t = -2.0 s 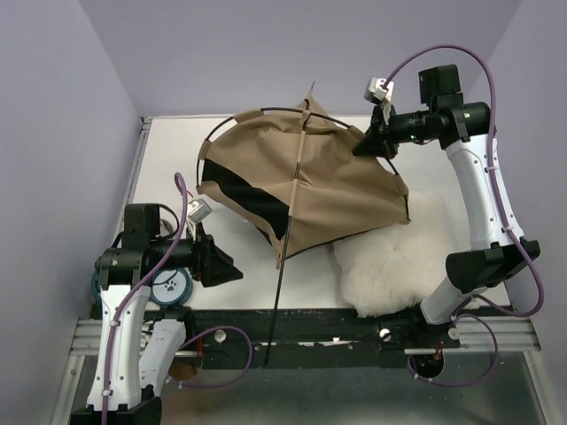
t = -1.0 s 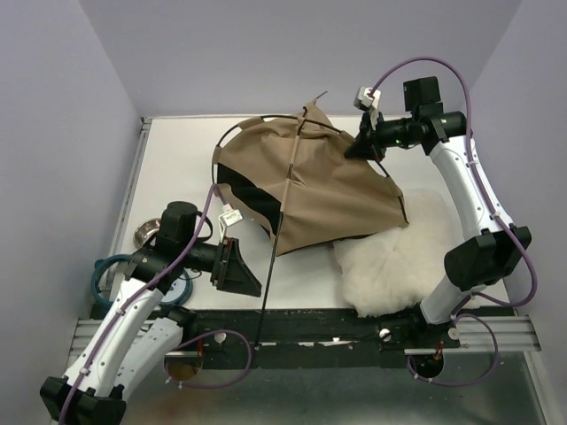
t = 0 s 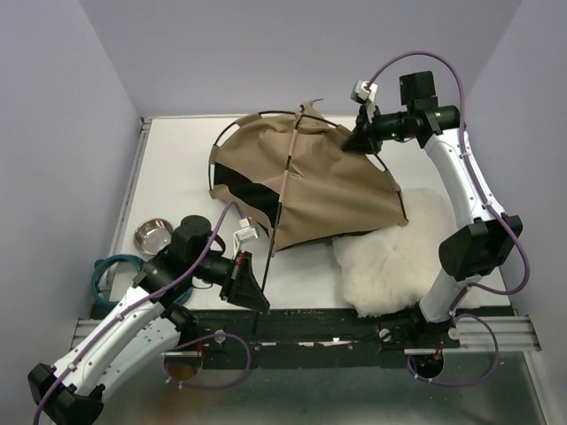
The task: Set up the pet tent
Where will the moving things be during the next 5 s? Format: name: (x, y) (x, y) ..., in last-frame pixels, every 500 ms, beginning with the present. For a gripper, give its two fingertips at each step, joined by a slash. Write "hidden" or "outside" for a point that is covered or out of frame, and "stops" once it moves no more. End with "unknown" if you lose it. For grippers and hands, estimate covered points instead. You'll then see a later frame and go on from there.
tan fabric pet tent: (305, 176) (320, 166) (325, 167) (315, 169) (312, 160) (314, 157) (319, 151) (321, 146) (318, 145) stops
robot's left gripper: (269, 309)/(269, 309) (286, 284)/(286, 284) (289, 280)/(289, 280) (277, 281)/(277, 281) (287, 264)/(287, 264) (290, 259)/(290, 259) (290, 257)/(290, 257) (298, 218)/(298, 218) (297, 193)/(297, 193) (302, 199)/(302, 199) (301, 207)/(301, 207)
robot's right gripper: (342, 147)/(343, 145) (362, 171)/(379, 142) (359, 162)/(378, 134) (373, 147)/(394, 114) (317, 235)/(321, 199) (293, 229)/(296, 198) (289, 202)/(289, 202) (298, 214)/(298, 214) (302, 225)/(302, 225) (302, 229)/(302, 229) (302, 232)/(302, 232)

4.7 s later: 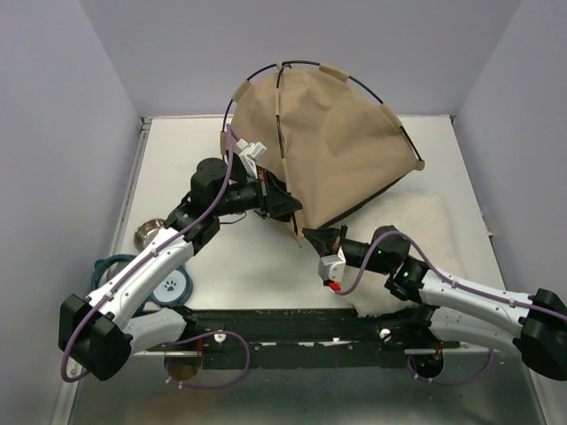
tan fabric pet tent: (315, 144) (316, 150) (318, 154) (319, 157) (319, 159) (319, 158) (317, 156) (317, 156) (318, 158) (317, 172) (321, 175)
robot's left gripper: (301, 203)/(301, 203) (303, 212)/(303, 212) (305, 230)/(305, 230) (305, 223)/(305, 223) (305, 225)/(305, 225) (305, 221)/(305, 221) (305, 216)/(305, 216) (309, 217)/(309, 217) (308, 217)/(308, 217) (299, 239)/(299, 239) (282, 251)/(282, 251)
robot's right gripper: (302, 231)/(302, 231) (302, 233)/(302, 233) (301, 238)/(301, 238) (305, 245)/(305, 245) (303, 239)/(303, 239) (304, 237)/(304, 237) (303, 237)/(303, 237) (302, 228)/(302, 228) (302, 233)/(307, 227) (332, 217)/(350, 189) (362, 130)/(388, 107)

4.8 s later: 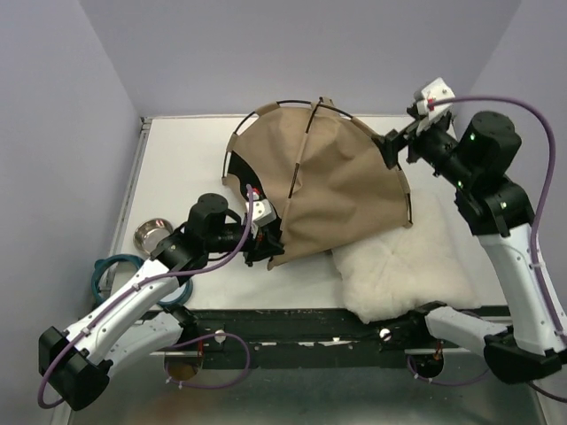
tan fabric pet tent: (317, 181) (327, 166) (336, 152) (346, 152) (351, 168) (351, 175) (336, 140) (301, 151) (262, 155) (267, 160) (294, 140)
robot's left gripper: (286, 251)/(286, 251) (279, 243)/(279, 243) (235, 156)/(263, 178) (207, 104)/(245, 114) (235, 108)/(266, 123) (311, 178)/(328, 192) (304, 141)/(304, 141) (254, 104)/(273, 115) (226, 143)/(248, 160) (234, 172)/(254, 187) (160, 94)/(196, 97)
robot's right gripper: (372, 135)/(404, 111) (345, 132)/(351, 125) (375, 111)/(375, 111) (397, 101)/(402, 102) (388, 81)/(423, 66) (418, 178)/(435, 158) (421, 145)/(421, 145) (336, 169)/(336, 169) (319, 153)/(319, 153) (321, 153)/(321, 153) (360, 157)/(360, 157)

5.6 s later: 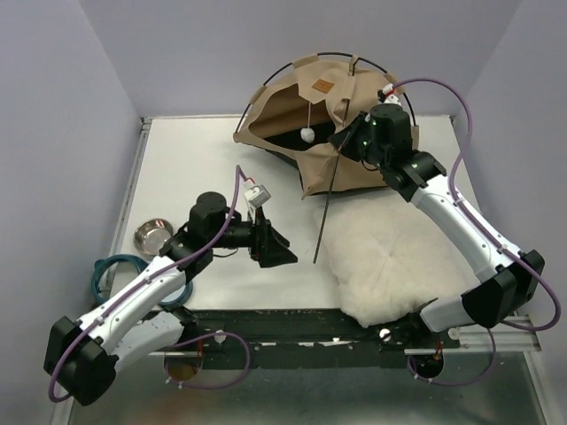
tan fabric pet tent: (326, 127) (324, 126) (301, 115) (286, 114) (278, 106) (272, 108) (271, 109) (284, 113) (290, 113) (286, 108) (286, 107)
robot's left gripper: (290, 244)/(297, 257) (319, 248)/(322, 254) (328, 249)/(328, 249) (331, 211)/(331, 211) (324, 192)/(324, 192) (310, 193)/(312, 196) (300, 193)/(304, 197) (314, 218)/(314, 218) (315, 219)/(315, 219) (306, 206)/(306, 206) (263, 199)/(275, 220)
robot's right gripper: (333, 138)/(333, 138) (323, 139)/(323, 139) (329, 137)/(329, 137) (316, 164)/(318, 164) (308, 177)/(311, 177) (295, 181)/(295, 181) (289, 182)/(289, 182) (309, 187)/(309, 187) (301, 193)/(306, 194) (292, 193)/(292, 193) (292, 188)/(292, 188)

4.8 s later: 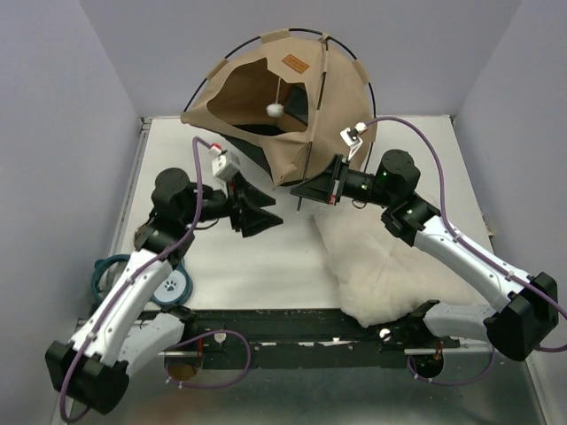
robot's left gripper: (278, 200)/(283, 218) (263, 182)/(280, 201) (280, 180)/(283, 184) (286, 189)/(286, 189) (284, 191)/(284, 191) (282, 195)/(282, 195) (281, 197)/(281, 197) (282, 198)/(282, 198) (286, 197)/(286, 197) (288, 198)/(288, 198) (291, 196)/(291, 196)
robot's right gripper: (292, 190)/(292, 190) (292, 188)/(292, 188) (291, 187)/(291, 187) (285, 166)/(285, 166) (282, 159)/(282, 159) (279, 159)/(279, 159) (278, 159)/(278, 159) (278, 160)/(278, 160) (281, 159)/(281, 159) (285, 161)/(285, 161) (287, 160)/(287, 160)

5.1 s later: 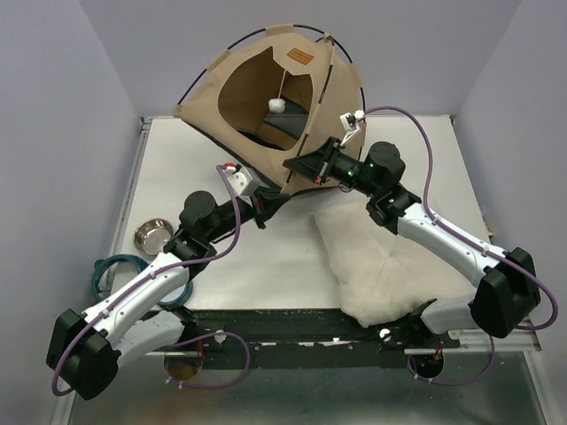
tan fabric pet tent: (277, 107) (278, 107) (278, 107) (278, 107) (278, 107) (278, 107) (276, 117) (267, 144) (254, 144) stops
robot's left gripper: (292, 196)/(292, 196) (294, 197)/(294, 197) (296, 195)/(296, 195) (300, 193)/(300, 193) (300, 193)/(300, 193) (299, 185)/(304, 189) (287, 201)/(299, 228) (228, 204)/(252, 226) (227, 191)/(253, 204) (241, 198)/(262, 218) (184, 129)/(215, 137)
robot's right gripper: (287, 160)/(287, 160) (291, 163)/(291, 163) (291, 161)/(291, 161) (291, 167)/(291, 167) (291, 167)/(291, 167) (291, 168)/(291, 168) (297, 186)/(297, 186) (303, 217)/(303, 217) (326, 186)/(329, 177) (333, 187)/(343, 172) (325, 194)/(336, 177)

